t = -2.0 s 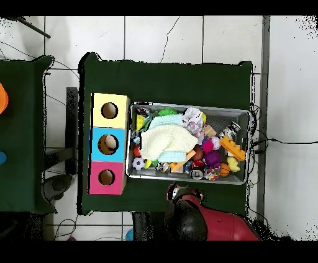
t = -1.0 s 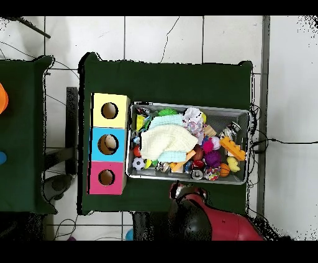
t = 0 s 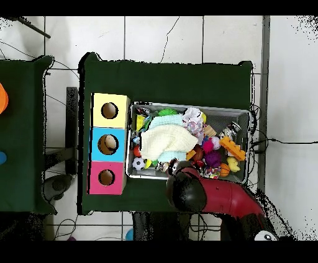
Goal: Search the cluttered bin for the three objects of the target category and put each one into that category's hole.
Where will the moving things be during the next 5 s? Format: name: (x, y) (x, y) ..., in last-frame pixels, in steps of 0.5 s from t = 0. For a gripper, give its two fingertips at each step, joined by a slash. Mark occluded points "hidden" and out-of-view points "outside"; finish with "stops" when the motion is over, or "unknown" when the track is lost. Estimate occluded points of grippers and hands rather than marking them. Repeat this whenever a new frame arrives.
cream cloth: (166, 141) (166, 141) (166, 141) (168, 141) (169, 141) (170, 140) (174, 138) (182, 130) (199, 125) (208, 121) (211, 120)
light blue cloth: (168, 138) (168, 138) (168, 138) (169, 137) (171, 136) (172, 136) (175, 134) (187, 133) (205, 130) (215, 128) (218, 127)
crumpled white paper: (193, 122) (193, 122) (193, 122) (193, 123) (195, 123) (197, 123) (201, 119) (212, 119) hidden hidden hidden
gripper: (180, 160)/(190, 161) (177, 147)/(187, 148) (173, 141)/(183, 142) (173, 138)/(182, 139) (176, 135)/(184, 136) (180, 135)/(180, 135) (184, 135)/(184, 135) (199, 132)/(199, 132) (214, 127)/(214, 127) (219, 125)/(219, 125) (220, 123)/(220, 123)

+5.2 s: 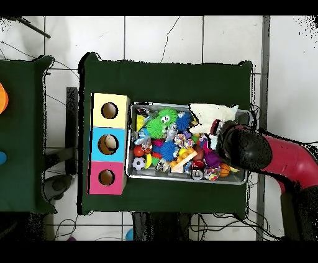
cream cloth: (214, 120) (223, 121) (226, 124) (225, 125) (227, 125) stops
light blue cloth: (221, 127) (230, 128) (233, 131) (230, 133) stops
orange bowl: (0, 99) (0, 99) (0, 99) (0, 99) (0, 99) (0, 99) (0, 99) (0, 99) (0, 102) (0, 106) (0, 106)
gripper: (224, 123)/(224, 123) (234, 125)/(234, 125) (238, 129)/(238, 129) (232, 128)/(243, 130) (229, 127)/(239, 129) (207, 124)/(217, 125) (185, 132)/(196, 132) (187, 138)/(197, 138) (186, 145)/(195, 145) (185, 150)/(195, 150) (187, 152)/(196, 153)

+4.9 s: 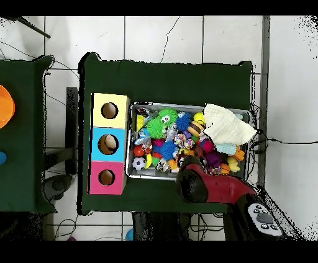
gripper: (187, 151)/(196, 151) (187, 155)/(197, 156) (189, 151)/(199, 153) (191, 150)/(200, 152) (191, 150)/(200, 151) (191, 149)/(200, 151) (189, 149)/(198, 151) (189, 144)/(198, 145) (188, 137)/(197, 139) (181, 137)/(190, 139) (181, 137)/(190, 139)

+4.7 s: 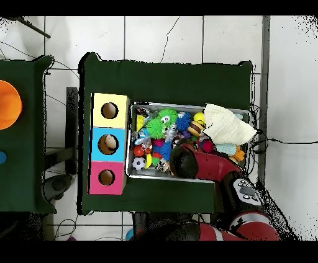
gripper: (181, 138)/(190, 139) (182, 136)/(188, 137) (186, 135)/(186, 135) (196, 139)/(196, 139) (212, 143)/(212, 143) (208, 137)/(213, 138) (192, 128)/(202, 131) (180, 127)/(190, 128) (177, 127)/(186, 129) (177, 129)/(187, 130) (179, 133)/(188, 134)

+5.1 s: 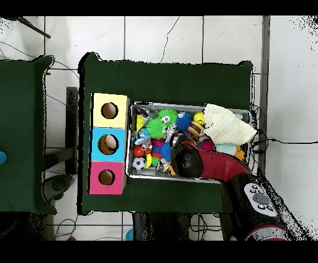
gripper: (179, 133)/(188, 135) (178, 134)/(187, 136) (179, 134)/(185, 134) (182, 135)/(182, 135) (182, 137)/(182, 137) (187, 137)/(187, 137) (186, 129)/(196, 131) (183, 134)/(194, 136) (175, 145)/(185, 147) (168, 150)/(177, 151) (166, 158)/(176, 159)

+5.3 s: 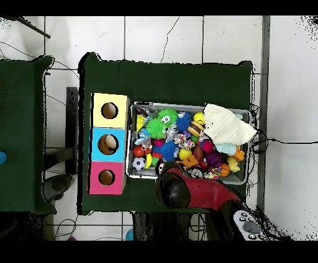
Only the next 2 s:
gripper: (165, 159)/(175, 160) (170, 158)/(180, 159) (176, 165)/(187, 168) (174, 168)/(187, 172) (175, 158)/(186, 160)

